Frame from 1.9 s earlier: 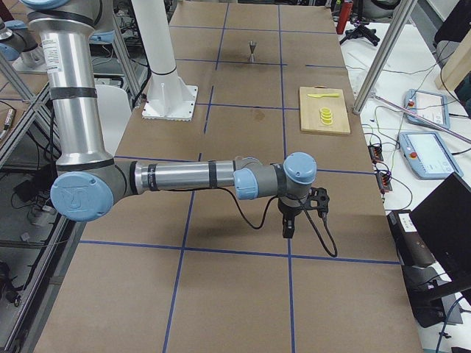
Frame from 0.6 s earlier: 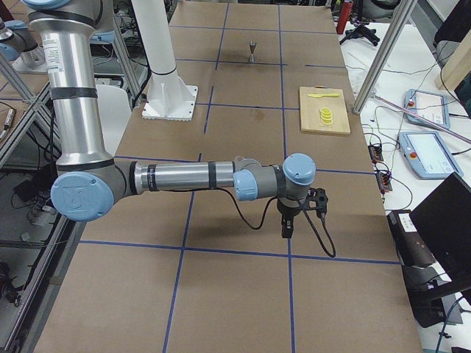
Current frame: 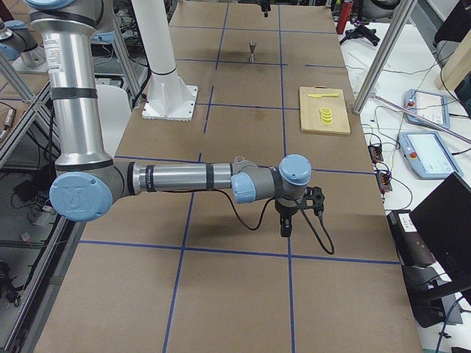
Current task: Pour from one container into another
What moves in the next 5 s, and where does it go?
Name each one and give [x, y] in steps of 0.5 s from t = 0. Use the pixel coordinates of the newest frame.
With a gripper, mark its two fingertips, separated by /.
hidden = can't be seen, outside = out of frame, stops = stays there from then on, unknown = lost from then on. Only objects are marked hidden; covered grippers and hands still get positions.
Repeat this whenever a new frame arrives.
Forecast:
robot's left gripper: [268, 12]/[265, 18] [257, 25]/[256, 30] [251, 31]/[249, 35] [248, 35]/[245, 40] [242, 40]/[239, 46] [241, 43]/[237, 50] [242, 45]/[238, 53] [242, 50]/[239, 59] [243, 51]/[240, 60] [248, 48]/[246, 57] [251, 48]/[250, 57]

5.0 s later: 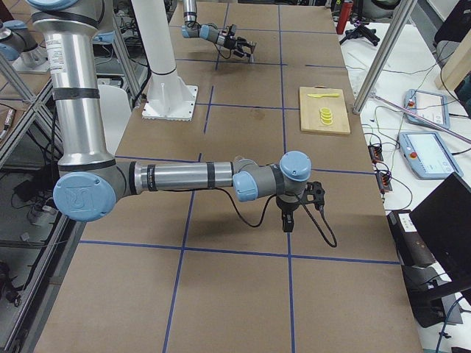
steel jigger: [252, 51] [252, 51] [252, 51] [253, 51] [253, 51] [254, 51] [254, 53] [254, 57] [254, 60] stops
robot's left gripper: [251, 47]/[250, 56] [252, 50]/[250, 59] [254, 50]/[253, 58] [255, 51]/[254, 58] [255, 54]/[255, 56] [257, 51]/[256, 53] [258, 56]/[257, 58] [258, 61]/[257, 63] stops
robot's right gripper: [283, 206]/[285, 229] [283, 205]/[286, 228] [283, 205]/[286, 228] [283, 205]/[286, 228] [284, 204]/[286, 227] [284, 204]/[287, 227] [285, 203]/[288, 225] [286, 189]/[291, 210] [282, 166]/[287, 186] [264, 145]/[265, 164] [246, 141]/[244, 158]

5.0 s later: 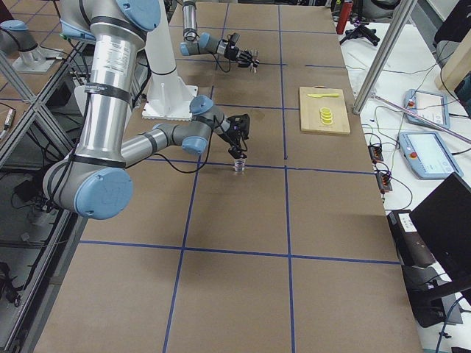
robot's right gripper: [247, 140]/[245, 158] [234, 142]/[232, 159] [233, 149]/[232, 165] [234, 153]/[233, 169] [234, 157]/[233, 172] [234, 158]/[233, 173] [238, 155]/[237, 169] [240, 155]/[239, 169] [243, 158]/[242, 171] [244, 164]/[243, 173] [246, 160]/[246, 168]

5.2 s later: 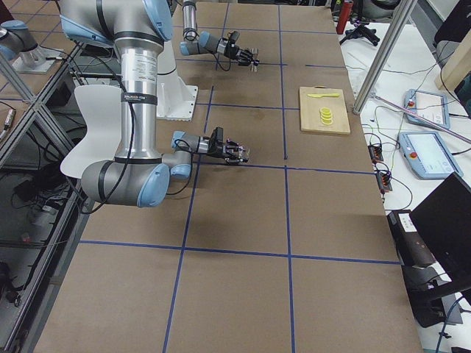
steel jigger: [254, 60] [254, 61] [254, 65] [255, 71] [255, 76] [254, 79] [252, 82] [251, 85] stops
small clear glass cup: [244, 154] [249, 142] [250, 126] [248, 108] [246, 93] [248, 85] [250, 77] [252, 72] stops
robot's left gripper: [258, 62]/[258, 65] [258, 63]/[257, 65] [258, 66]/[257, 68] [260, 74]/[259, 76] [260, 81]/[258, 83] [258, 86]/[255, 88] [256, 88]/[253, 90] [255, 90]/[253, 92] stops
robot's right gripper: [248, 154]/[248, 162] [253, 141]/[253, 149] [256, 126]/[257, 133] [252, 106]/[254, 112] [248, 91]/[250, 96] [248, 79]/[250, 84] [251, 75]/[253, 79] [255, 75]/[257, 78] stops

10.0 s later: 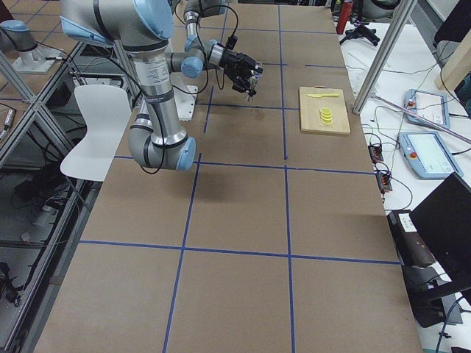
steel jigger: [250, 90] [250, 89] [250, 89] [250, 88] [250, 87] [252, 82] [258, 72] [262, 60] [263, 45] [263, 36] [263, 29]
small clear glass cup: [258, 68] [257, 67] [257, 67] [257, 66] [256, 67] [255, 71] [255, 80] [256, 88] [258, 95] stops
robot's left gripper: [255, 94]/[253, 96] [255, 94]/[253, 96] [255, 94]/[253, 96] [255, 94]/[253, 96] [255, 93]/[253, 95] [256, 88]/[253, 90] [263, 75]/[260, 77] [268, 64]/[266, 66] [267, 47]/[266, 49] [267, 34]/[267, 36] [265, 31]/[265, 32]
robot's right gripper: [259, 77]/[262, 72] [259, 77]/[263, 72] [259, 75]/[263, 71] [258, 75]/[262, 71] [257, 71]/[261, 70] [258, 74]/[261, 74] [257, 81]/[260, 83] [258, 93]/[261, 97] [260, 99]/[262, 104] stops

